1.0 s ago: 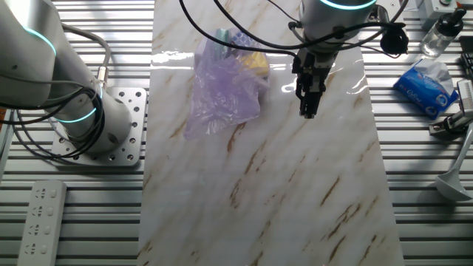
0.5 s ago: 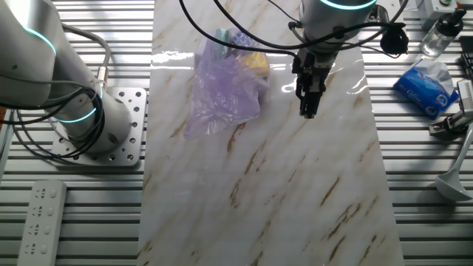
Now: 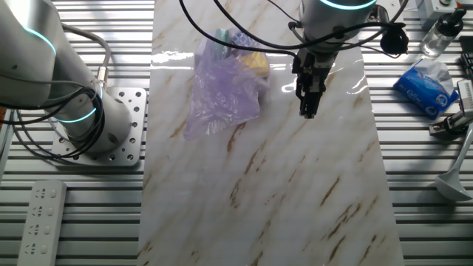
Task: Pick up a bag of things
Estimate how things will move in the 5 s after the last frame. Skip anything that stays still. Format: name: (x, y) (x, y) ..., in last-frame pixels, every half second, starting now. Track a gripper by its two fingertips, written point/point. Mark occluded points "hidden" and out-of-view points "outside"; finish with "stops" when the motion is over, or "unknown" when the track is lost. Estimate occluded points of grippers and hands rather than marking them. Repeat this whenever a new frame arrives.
gripper: (300, 75)/(304, 113) (299, 76)/(305, 113) (297, 89)/(304, 104) (300, 97)/(300, 97) (300, 95)/(300, 95) (296, 84)/(296, 84) (280, 83)/(281, 85) (279, 79)/(282, 92) (281, 74)/(286, 97) stops

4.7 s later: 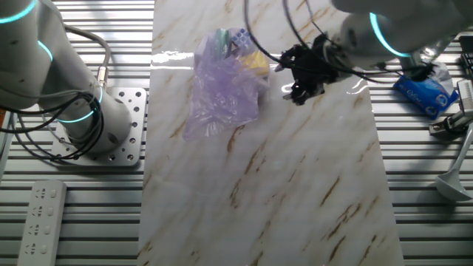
purple plastic bag of items: (226, 81) (226, 81) (226, 82) (227, 84) (228, 86) (233, 89) (238, 93) (245, 99) (248, 100) (252, 100) (258, 97)
gripper: (279, 75)/(285, 97) (278, 74)/(284, 97) (265, 65)/(270, 96) (242, 67)/(248, 97) (240, 68)/(245, 94) (243, 79)/(243, 84) (252, 77)/(252, 77) (264, 65)/(264, 66) (264, 59)/(264, 60) (265, 57)/(265, 58) (268, 50)/(268, 51)

